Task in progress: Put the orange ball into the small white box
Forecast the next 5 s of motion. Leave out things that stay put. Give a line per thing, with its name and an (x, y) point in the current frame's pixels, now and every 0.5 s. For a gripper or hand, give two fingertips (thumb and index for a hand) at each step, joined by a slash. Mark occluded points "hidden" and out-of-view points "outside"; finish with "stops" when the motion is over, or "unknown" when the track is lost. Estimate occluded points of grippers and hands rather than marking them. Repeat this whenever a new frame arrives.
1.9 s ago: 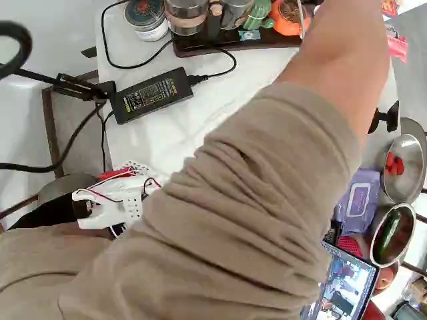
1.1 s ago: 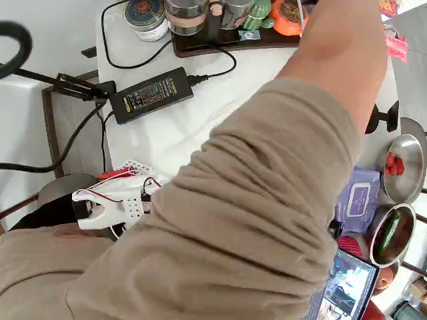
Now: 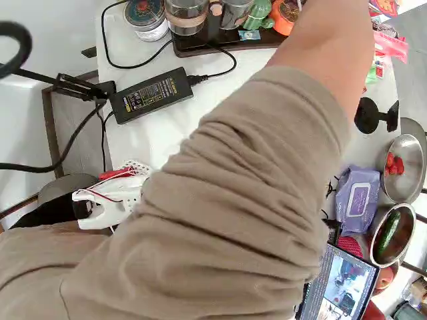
gripper: (201, 181)/(204, 181) (201, 181)/(204, 181) (201, 181)/(204, 181) (201, 181)/(204, 181) (201, 181)/(204, 181) (201, 181)/(204, 181) (202, 181)/(204, 181) (225, 190)/(227, 191) (223, 197)/(227, 198) (213, 194)/(217, 194) (209, 203)/(213, 203)

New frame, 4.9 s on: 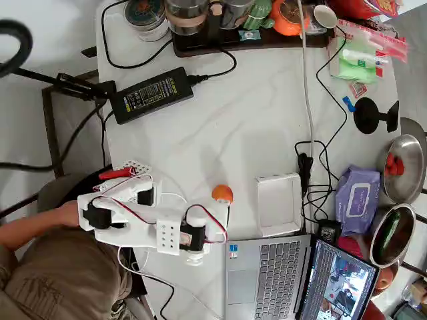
orange ball: (222, 195) (222, 195) (222, 195) (222, 195) (222, 195) (222, 195) (222, 195) (221, 195) (217, 194) (219, 196) (228, 204)
gripper: (210, 201)/(214, 202) (206, 209)/(210, 209) (206, 210)/(234, 214) (203, 206)/(233, 209) (204, 202)/(233, 204) (204, 196)/(231, 196) (203, 196)/(231, 196) (202, 198)/(229, 199) (205, 199)/(218, 199) (207, 201)/(219, 202) (216, 209)/(230, 210)

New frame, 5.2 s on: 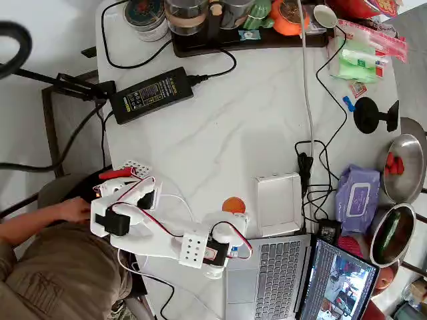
orange ball: (234, 208) (250, 211) (262, 212) (269, 202) (276, 201) (279, 198) (285, 195) stops
gripper: (221, 213)/(236, 214) (238, 217)/(253, 218) (249, 217)/(264, 219) (257, 211)/(271, 211) (264, 207)/(277, 208) (266, 208)/(279, 209) (264, 207)/(290, 209) (259, 213)/(288, 215) (258, 226)/(293, 236) (219, 217)/(253, 227) (205, 200)/(237, 205)

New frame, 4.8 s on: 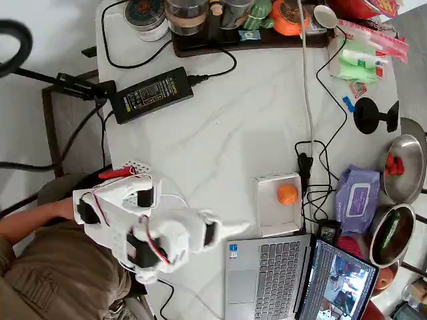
human hand on the left: (89, 214)/(89, 207) (89, 215)/(90, 207) (88, 216)/(90, 208) (89, 216)/(91, 207) (89, 215)/(91, 206) (89, 215)/(91, 205) (88, 216)/(91, 207) (89, 217)/(92, 208) (89, 217)/(92, 209) (89, 217)/(92, 209) (89, 243)/(93, 231)
gripper: (210, 212)/(243, 222) (204, 193)/(234, 195) (205, 187)/(233, 188) (200, 182)/(228, 182) (201, 170)/(228, 164) (214, 170)/(239, 166) (218, 187)/(243, 191) (207, 183)/(231, 185) (209, 183)/(218, 184) (208, 183)/(208, 183) (208, 183)/(208, 183)

